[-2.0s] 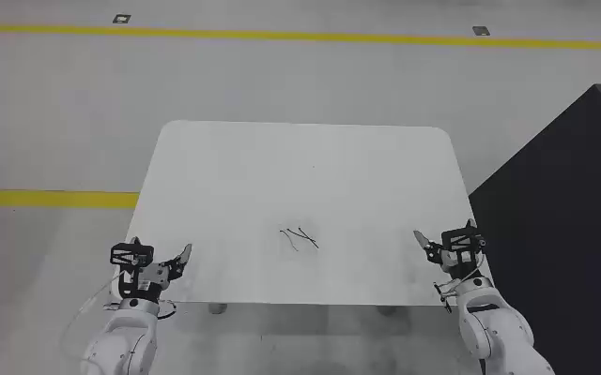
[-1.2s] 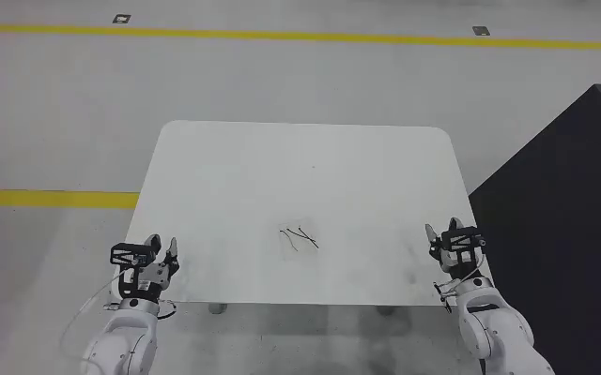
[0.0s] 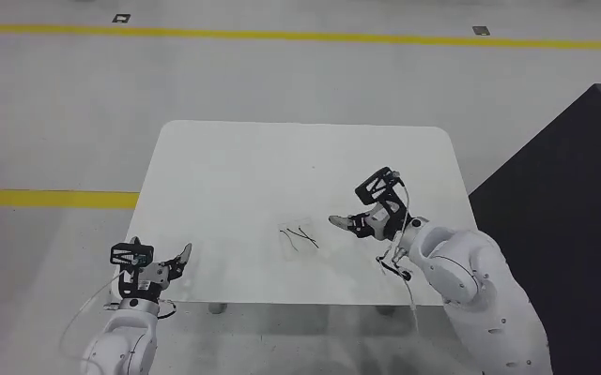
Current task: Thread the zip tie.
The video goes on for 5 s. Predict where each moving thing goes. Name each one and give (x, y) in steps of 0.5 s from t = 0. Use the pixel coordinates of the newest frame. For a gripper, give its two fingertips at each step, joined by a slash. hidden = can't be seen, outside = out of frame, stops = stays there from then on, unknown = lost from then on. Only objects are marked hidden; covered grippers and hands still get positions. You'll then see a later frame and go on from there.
robot's right gripper: (329, 221)/(373, 185) (300, 233)/(335, 197) (300, 233)/(335, 197) (295, 247)/(324, 204) (288, 243)/(311, 218) (295, 248)/(307, 233) (296, 245)/(305, 233) (295, 249)/(303, 237) (297, 246)/(304, 235) (302, 245)/(304, 242) (288, 241)/(288, 240)

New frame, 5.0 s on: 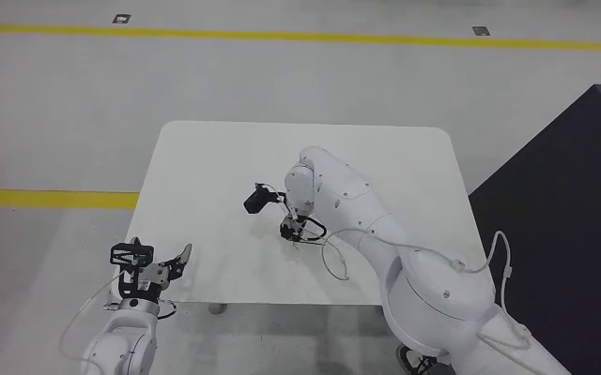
black zip tie: (306, 242) (308, 243) (308, 243) (308, 243) (308, 242) (307, 241) (303, 240) (289, 240) (279, 252) (248, 255) (225, 272)
robot's right gripper: (288, 241)/(288, 240) (287, 238)/(287, 237) (306, 248)/(311, 241) (305, 249)/(311, 240) (303, 251)/(309, 241) (307, 249)/(312, 242) (298, 244)/(298, 244) (281, 242)/(281, 241) (272, 253)/(272, 252) (239, 256)/(239, 256) (235, 262)/(235, 261)

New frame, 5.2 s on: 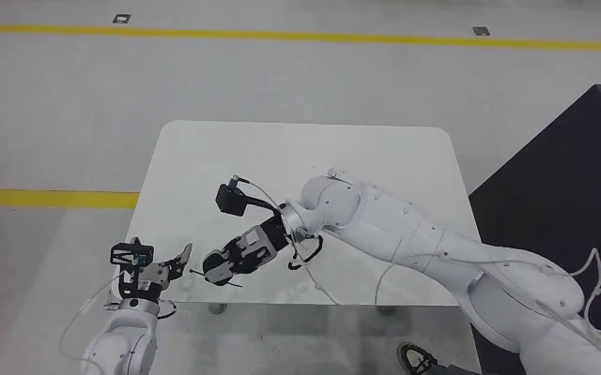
black zip tie: (216, 278) (213, 282) (224, 280) (292, 258) (289, 280) (271, 294) (287, 288) (309, 293) (330, 303) (350, 314) (366, 320)
robot's right gripper: (206, 280)/(206, 279) (202, 289)/(202, 288) (203, 275)/(202, 275) (300, 259)/(299, 259) (299, 259)/(298, 259) (259, 292)/(259, 291) (267, 293)/(267, 292) (301, 279)/(301, 278) (290, 271)/(290, 270) (340, 308)/(340, 307) (363, 335)/(363, 335)

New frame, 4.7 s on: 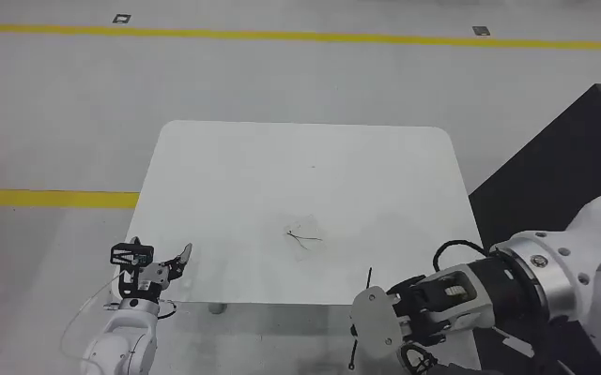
black zip tie: (359, 318) (371, 322) (351, 309) (358, 292) (360, 267) (362, 243) (353, 232) (343, 222) (333, 211) (356, 174) (378, 137)
robot's right gripper: (351, 331)/(351, 331) (363, 335)/(362, 335) (343, 323)/(343, 323) (343, 308)/(343, 308) (360, 261)/(361, 262) (345, 256)/(345, 257) (346, 258)/(346, 258) (346, 258)/(346, 258) (318, 222)/(319, 222) (301, 197)/(301, 197) (353, 134)/(354, 133)

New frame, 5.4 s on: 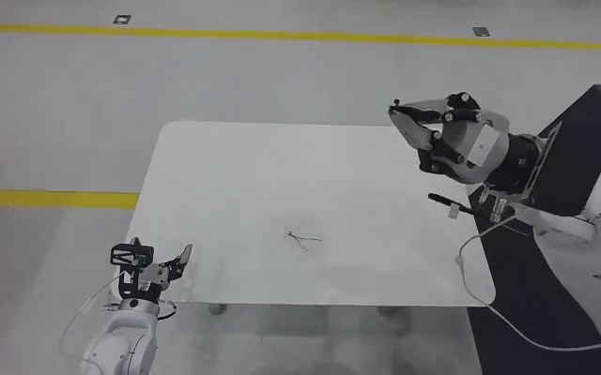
black zip tie: (395, 108) (408, 101) (431, 119) (453, 136) (470, 153) stops
robot's left gripper: (135, 239)/(195, 246) (135, 239)/(195, 246) (135, 239)/(195, 246) (135, 239)/(195, 246) (135, 239)/(195, 246) (202, 235)/(255, 258) (241, 237)/(287, 273) (268, 229)/(313, 273) (309, 205)/(341, 257) (293, 175)/(322, 222) (306, 175)/(315, 226)
robot's right gripper: (389, 109)/(389, 108) (405, 93)/(405, 92) (442, 91)/(442, 91) (444, 123)/(444, 123) (462, 140)/(461, 141) stops

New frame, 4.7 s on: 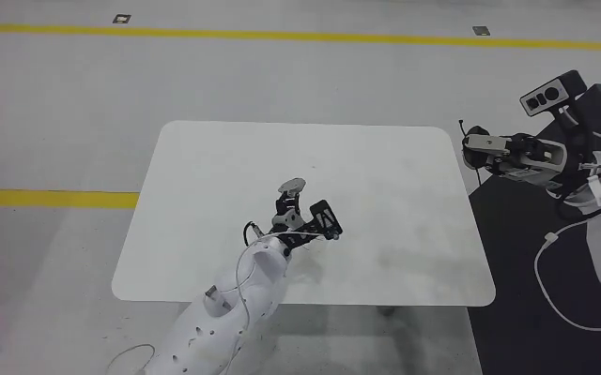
robot's left gripper: (295, 176)/(322, 223) (303, 178)/(309, 231) (312, 204)/(314, 233) (310, 218)/(311, 245) (304, 223)/(305, 246) (300, 224)/(300, 246) (301, 232)/(301, 248) (306, 230)/(307, 241) (308, 228)/(308, 239) (305, 230)/(306, 240) (306, 235)/(306, 236)

